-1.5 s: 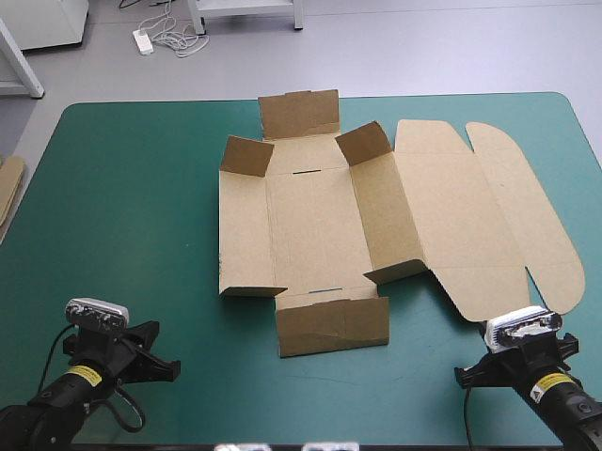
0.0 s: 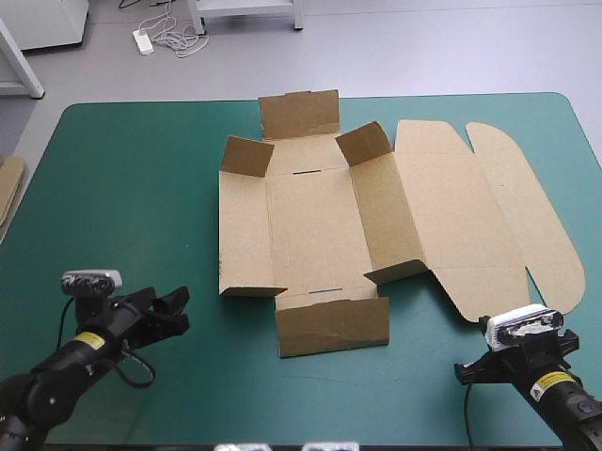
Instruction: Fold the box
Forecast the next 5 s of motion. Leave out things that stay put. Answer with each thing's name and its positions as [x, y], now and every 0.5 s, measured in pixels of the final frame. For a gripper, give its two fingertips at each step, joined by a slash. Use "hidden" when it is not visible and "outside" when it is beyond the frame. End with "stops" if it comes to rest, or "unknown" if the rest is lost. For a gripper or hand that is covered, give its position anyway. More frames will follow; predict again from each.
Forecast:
brown cardboard box: [390, 223] [390, 223] [390, 223] [387, 226] [382, 231] [380, 243] [369, 277] [345, 282] [350, 270] [357, 271] [360, 277]
left gripper: [183, 288]/[188, 297] [208, 275]/[208, 283] [233, 263]/[228, 270] [239, 251]/[232, 256] [232, 239]/[224, 243] [230, 232]/[221, 233] [245, 228]/[236, 223] [261, 207]/[254, 195] [283, 197]/[279, 178] [297, 198]/[295, 176] [299, 201]/[297, 180]
right gripper: [482, 319]/[489, 318] [480, 317]/[488, 315] [479, 315]/[487, 313] [478, 314]/[486, 312] [478, 314]/[485, 312] [480, 311]/[487, 309] [495, 299]/[502, 297] [502, 290]/[509, 289] [500, 280]/[508, 278] [496, 260]/[504, 258] [489, 225]/[496, 223]

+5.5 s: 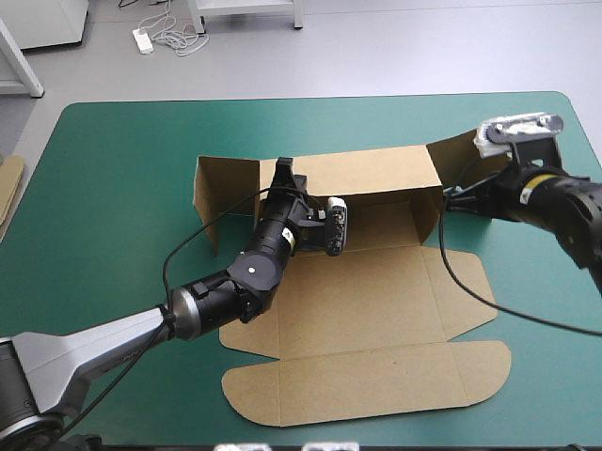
brown cardboard box: [358, 280] [358, 280] [358, 280] [356, 280] [354, 283] [354, 285] [352, 286] [346, 287] [337, 292] stops
right gripper: [481, 182]/[487, 181] [466, 132]/[473, 131] [458, 110]/[464, 110] [451, 135]/[457, 135] [449, 161]/[455, 161] [450, 181]/[456, 181] [452, 196]/[458, 196] [453, 219]/[460, 219] [447, 238]/[454, 238] [435, 237]/[443, 241] [424, 237]/[432, 245]

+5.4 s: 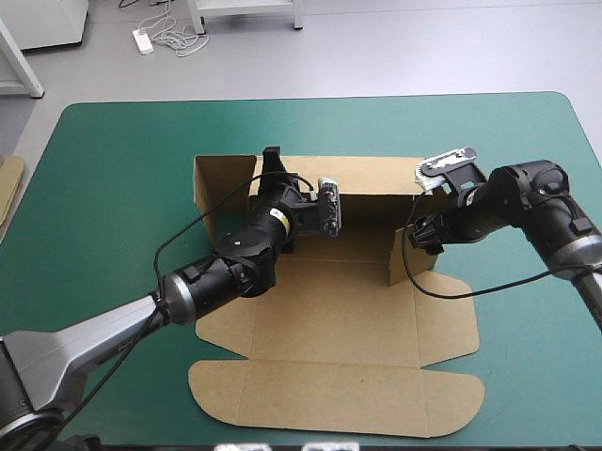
brown cardboard box: [334, 293] [334, 292] [333, 291] [333, 290] [333, 292] [335, 297] [336, 300] [333, 302] [328, 306] [337, 305] [346, 304]
left gripper: [291, 196]/[290, 178] [290, 196]/[289, 178] [288, 196]/[288, 178] [288, 206]/[287, 178] [288, 226]/[285, 180] [287, 232]/[278, 183] [249, 204]/[228, 183] [123, 142]/[121, 169] [95, 137]/[92, 166] stops
right gripper: [415, 237]/[424, 247] [409, 231]/[421, 240] [403, 225]/[417, 233] [400, 222]/[415, 228] [399, 222]/[414, 228] [398, 222]/[413, 229] [398, 223]/[413, 229] [398, 221]/[413, 228] [398, 213]/[414, 219] [400, 206]/[415, 210] [402, 199]/[416, 200]

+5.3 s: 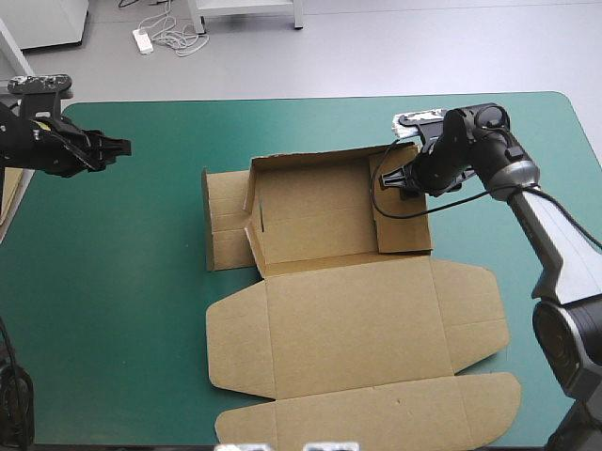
brown cardboard box: [352, 303] [352, 303] [352, 303] [351, 303] [349, 304] [344, 308] [338, 313] [338, 314] [337, 314] [342, 290] [353, 244]
left gripper: [100, 133]/[97, 163] [100, 133]/[97, 163] [100, 133]/[97, 163] [100, 132]/[97, 162] [101, 131]/[99, 161] [102, 131]/[99, 161] [102, 131]/[100, 161] [103, 131]/[101, 161] [106, 130]/[104, 160] [106, 126]/[104, 152] [110, 136]/[109, 148]
right gripper: [403, 195]/[417, 195] [406, 197]/[421, 203] [401, 212]/[420, 219] [402, 217]/[423, 222] [413, 216]/[432, 216] [407, 221]/[430, 221] [397, 230]/[425, 230] [385, 194]/[422, 193] [396, 212]/[420, 210] [413, 189]/[427, 188] [436, 144]/[452, 143]

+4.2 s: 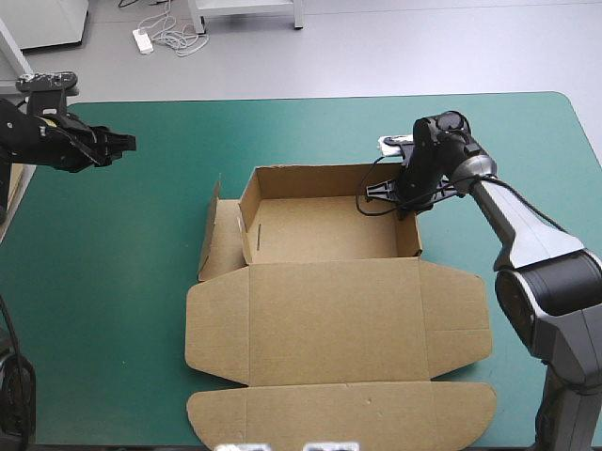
brown cardboard box: [336, 315] [347, 273] [352, 228] [336, 204] [346, 203] [364, 201] [377, 201] [377, 200] [366, 209] [339, 230] [319, 249]
left gripper: [107, 130]/[104, 159] [105, 124]/[104, 148] [122, 140]/[122, 148] [175, 137]/[176, 142] [191, 111]/[192, 116] [223, 91]/[224, 98] [256, 106]/[257, 113] [272, 111]/[272, 119] [279, 109]/[276, 118] [265, 127]/[249, 136] [243, 147]/[225, 151]
right gripper: [402, 217]/[416, 214] [420, 171]/[435, 170] [441, 129]/[458, 129] [436, 106]/[454, 109] [443, 106]/[462, 109] [449, 105]/[467, 108] [454, 105]/[472, 107] [453, 106]/[471, 108] [443, 110]/[461, 113] [413, 129]/[429, 130] [391, 149]/[406, 148]

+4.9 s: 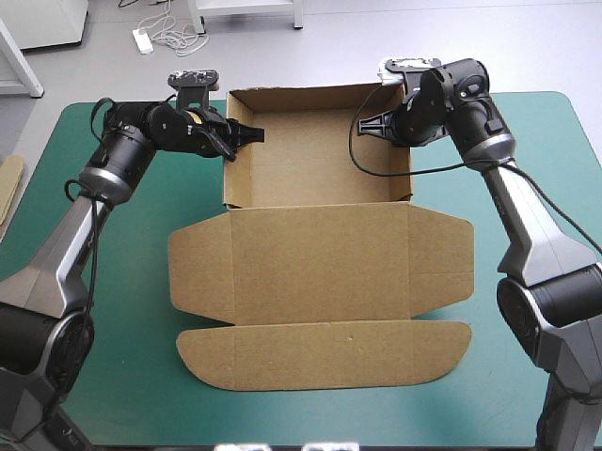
brown cardboard box: [321, 244] [312, 266] [311, 271] [311, 274] [310, 278] [310, 278] [310, 279] [324, 278] [372, 269] [434, 269] [457, 278]
left gripper: [244, 142]/[225, 147] [239, 167]/[224, 170] [241, 163]/[223, 165] [244, 158]/[221, 160] [246, 153]/[220, 154] [178, 160]/[147, 161] [98, 211]/[69, 212] [64, 234]/[36, 237] [46, 242]/[18, 245] [40, 268]/[13, 271] [47, 280]/[20, 282]
right gripper: [394, 144]/[409, 144] [379, 167]/[394, 166] [374, 172]/[393, 172] [369, 177]/[393, 177] [363, 182]/[393, 182] [364, 180]/[396, 178] [366, 186]/[389, 184] [378, 186]/[393, 183] [431, 179]/[445, 177] [511, 192]/[525, 190] [539, 198]/[568, 196]

